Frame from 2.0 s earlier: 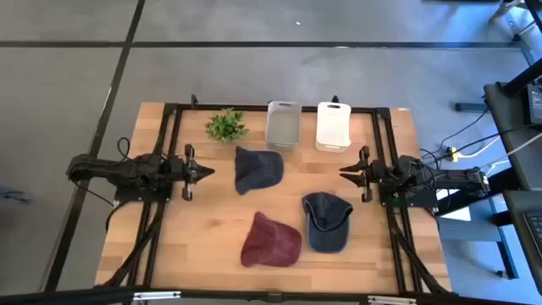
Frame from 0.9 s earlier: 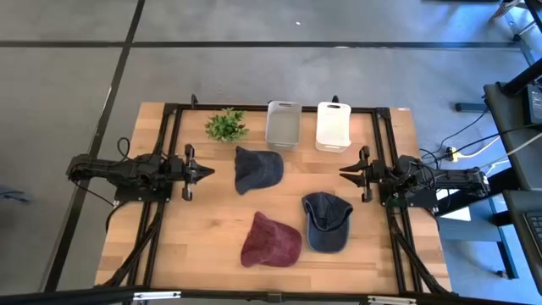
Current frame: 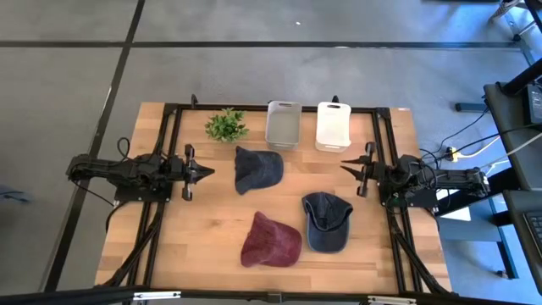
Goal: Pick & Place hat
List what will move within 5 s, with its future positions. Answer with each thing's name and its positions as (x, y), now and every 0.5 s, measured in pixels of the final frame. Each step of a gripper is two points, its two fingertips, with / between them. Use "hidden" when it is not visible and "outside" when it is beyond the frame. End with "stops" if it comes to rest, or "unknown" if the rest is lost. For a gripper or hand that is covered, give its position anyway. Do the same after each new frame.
navy blue cap: (327, 221) (327, 221) (327, 221) (327, 221) (327, 221) (327, 221) (326, 221) (306, 208) (298, 180) (309, 183) (312, 184)
robot's left gripper: (215, 172)/(215, 172) (215, 172)/(215, 172) (215, 172)/(215, 172) (215, 171)/(215, 172) (215, 171)/(215, 171) (215, 170)/(215, 170) (215, 170)/(215, 170) (215, 170)/(215, 170) (208, 160)/(208, 160) (203, 147)/(203, 147) (211, 148)/(211, 148)
robot's right gripper: (340, 165)/(341, 162) (342, 169)/(341, 166) (355, 141)/(354, 139) (340, 144)/(338, 134) (300, 181)/(311, 173) (298, 208)/(309, 199) (301, 211)/(309, 207) (291, 203)/(291, 203) (297, 168)/(297, 168) (317, 175)/(317, 175) (324, 179)/(324, 179)

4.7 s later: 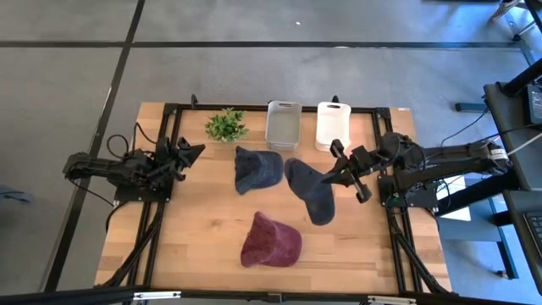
navy blue cap: (311, 190) (312, 181) (314, 172) (321, 169) (330, 165) (330, 161) (313, 162) (302, 165) (299, 168) (296, 170) (294, 172)
robot's left gripper: (206, 147)/(206, 147) (213, 148)/(213, 148) (217, 150)/(217, 150) (226, 152)/(226, 152) (261, 151)/(261, 151) (293, 163)/(292, 166) (295, 172)/(291, 178) (292, 178)/(286, 185) (290, 180)/(284, 187) (284, 183)/(280, 187) (279, 187)/(279, 188)
robot's right gripper: (321, 180)/(321, 180) (324, 170)/(324, 169) (326, 161)/(326, 161) (329, 162)/(329, 162) (352, 155)/(352, 155) (365, 150)/(364, 150) (334, 141)/(334, 140) (328, 150)/(328, 150) (325, 150)/(325, 150) (323, 150)/(322, 150) (319, 152)/(318, 152)

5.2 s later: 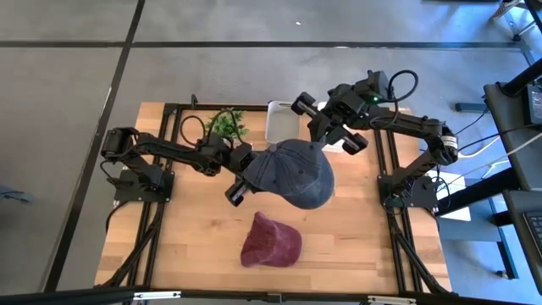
navy blue cap: (293, 172) (292, 173) (294, 182) (296, 188) (296, 189) (296, 190) (295, 191) (294, 191) (295, 190) (295, 189) (293, 186)
robot's left gripper: (279, 187)/(279, 188) (277, 189)/(276, 189) (276, 197)/(276, 198) (271, 197)/(271, 197) stops
robot's right gripper: (315, 152)/(315, 152) (317, 151)/(303, 144) (313, 127)/(300, 124) (312, 139)/(299, 136) (288, 118)/(279, 107) (298, 135)/(294, 127) (296, 144)/(293, 137) (303, 156)/(296, 148) (306, 173)/(295, 164) (301, 169)/(299, 168) (301, 168)/(300, 167)

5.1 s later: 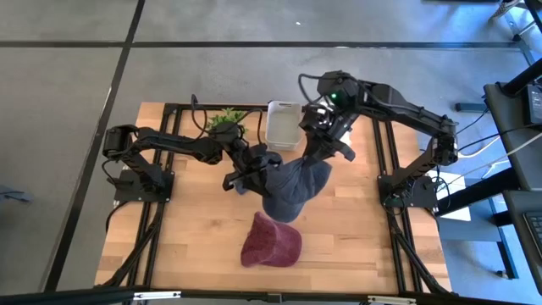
navy blue cap: (292, 186) (293, 164) (333, 138) (334, 128) (335, 118) (336, 108) (341, 110) (343, 113) (338, 116) stops
robot's left gripper: (273, 195)/(269, 196) (266, 166)/(260, 169) (265, 151)/(261, 154) (269, 155)/(265, 159) (272, 161)/(268, 165) (275, 159)/(272, 163) (276, 158)/(273, 162) (276, 164)/(272, 169) (276, 168)/(272, 173) stops
robot's right gripper: (303, 166)/(301, 165) (318, 153)/(317, 151) (321, 130)/(321, 128) (335, 102)/(336, 100) (337, 105)/(338, 103) (334, 98)/(334, 96) (343, 96)/(345, 95) (342, 94)/(344, 93) (339, 100)/(342, 98) stops

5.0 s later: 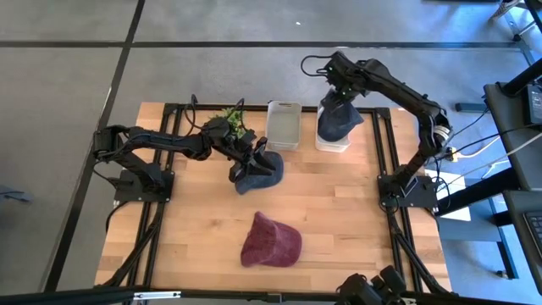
robot's left gripper: (275, 170)/(272, 174) (275, 170)/(271, 175) (269, 193)/(269, 196) (250, 178)/(254, 180) (249, 184)/(254, 186) (241, 177)/(246, 179) (239, 185)/(244, 187) (239, 190)/(246, 193) stops
robot's right gripper: (335, 101)/(344, 95) (325, 84)/(333, 77) (297, 103)/(302, 93) stops

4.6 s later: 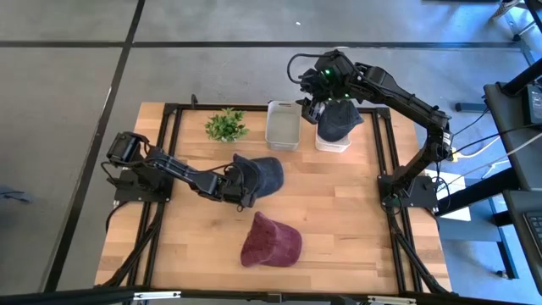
dark grey cap: (257, 177) (256, 177) (256, 178) (258, 180) (265, 186) (273, 193) (280, 199) (281, 199) (278, 199) (277, 196) (276, 193)
robot's left gripper: (239, 192)/(245, 195) (241, 193)/(244, 194) (242, 194)/(243, 194) (244, 194)/(245, 194) (248, 192)/(249, 193) (257, 186)/(257, 187) (260, 194)/(259, 195) (260, 191)/(260, 192) (262, 188)/(262, 188) (262, 185)/(262, 185) (264, 176)/(264, 177)
robot's right gripper: (296, 101)/(300, 91) (296, 101)/(300, 91) (296, 101)/(300, 91) (296, 101)/(300, 91) (291, 116)/(292, 105) (277, 142)/(273, 132) (268, 162)/(261, 154) (268, 168)/(261, 162) (270, 172)/(262, 167) (274, 177)/(267, 173) (269, 170)/(268, 170)

